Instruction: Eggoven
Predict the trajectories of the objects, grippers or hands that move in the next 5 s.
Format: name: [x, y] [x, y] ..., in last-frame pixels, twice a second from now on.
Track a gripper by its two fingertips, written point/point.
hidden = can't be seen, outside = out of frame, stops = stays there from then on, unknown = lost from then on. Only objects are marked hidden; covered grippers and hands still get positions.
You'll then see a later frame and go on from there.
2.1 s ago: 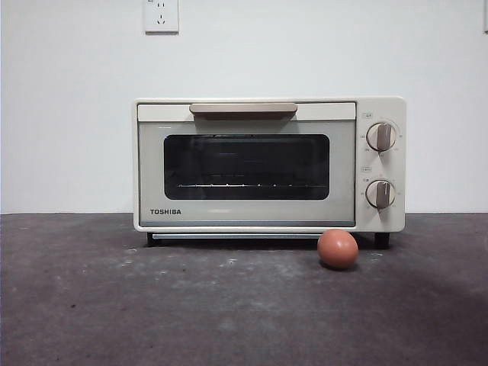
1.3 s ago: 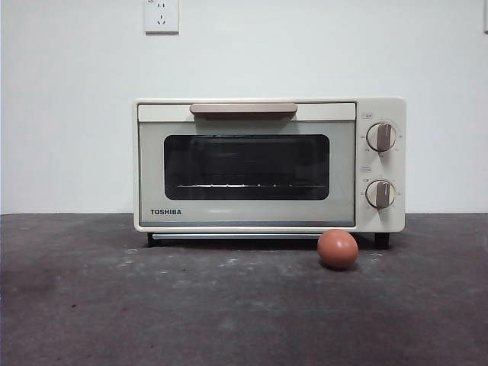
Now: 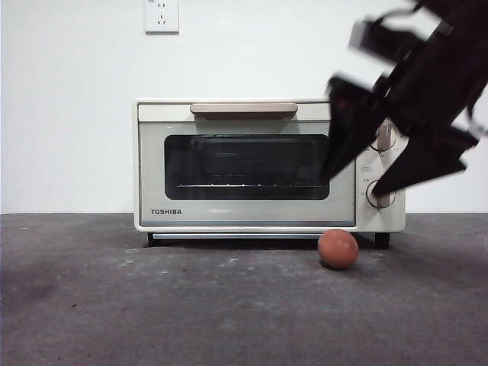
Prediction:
brown egg: [338, 249] [338, 249] [339, 249] [348, 200] [381, 94] [429, 14] [439, 8] [440, 8] [440, 8] [422, 23] [367, 92]
toaster oven door: [247, 165] [247, 165] [247, 165] [247, 165] [247, 165] [247, 165] [247, 165] [247, 165] [246, 166] [244, 207] [243, 242]
left gripper: outside outside outside outside [114, 48]/[118, 42] [196, 75]/[200, 70] [221, 104]/[225, 100] [226, 105]/[230, 101] [263, 120]/[268, 115] [246, 142]/[253, 135] [163, 54]/[170, 48]
right gripper: [323, 181]/[374, 193] [306, 234]/[357, 238] [311, 258]/[357, 257] [322, 209]/[364, 207] [350, 101]/[396, 105] [392, 22]/[439, 37] [400, 16]/[448, 32] [402, 17]/[450, 33] [401, 17]/[450, 33] [385, 30]/[433, 44] [338, 98]/[381, 106]

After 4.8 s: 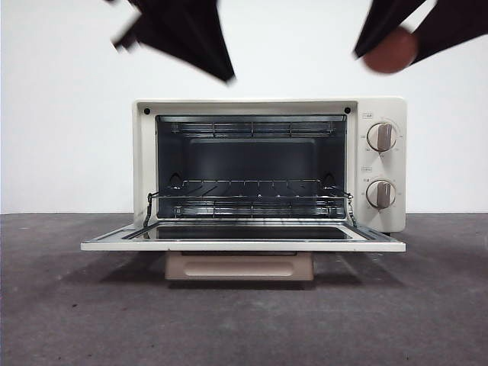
brown egg: [390, 49] [328, 164] [310, 173] [304, 178] [305, 178] [305, 178] [305, 178] [305, 178] [305, 178] [302, 168] [298, 168]
toaster oven door: [243, 242] [243, 242] [243, 242] [243, 242] [243, 242] [243, 242] [243, 242] [243, 242] [244, 241] [245, 196] [247, 165]
left gripper: [227, 82]/[234, 75] [55, 6]/[62, 1] outside outside outside [27, 13]/[35, 6] [56, 97]/[62, 91] [88, 205]/[92, 199] [111, 257]/[114, 251] [139, 212]/[141, 207] [152, 157]/[154, 153]
right gripper: [357, 55]/[403, 66] [305, 170]/[343, 174] [288, 179]/[323, 180] [282, 183]/[317, 185] [278, 181]/[320, 187] [282, 136]/[323, 147] outside outside outside outside outside

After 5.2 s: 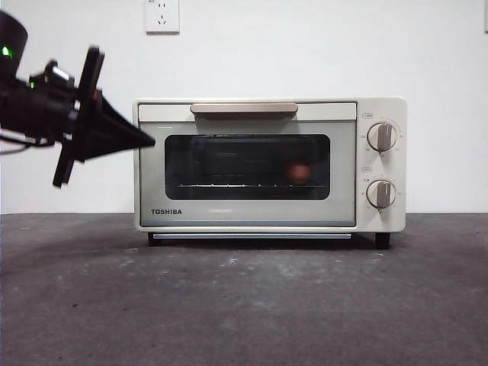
left gripper: [153, 145]/[155, 140] [129, 98]/[133, 92] [92, 49]/[97, 42] [82, 50]/[87, 43] [82, 50]/[87, 43] [66, 41]/[72, 34] outside outside outside outside outside
right gripper: outside outside [366, 65]/[387, 75] [373, 75]/[379, 82] [374, 75]/[380, 82] [374, 75]/[380, 82] [374, 75]/[380, 82] [374, 75]/[380, 82] [374, 75]/[380, 82] [374, 75]/[380, 82] [378, 71]/[384, 78]

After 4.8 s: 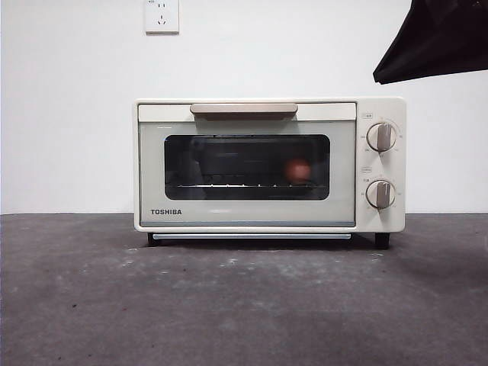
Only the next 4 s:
right gripper: [374, 75]/[380, 82] [385, 63]/[391, 70] outside outside outside outside outside outside outside

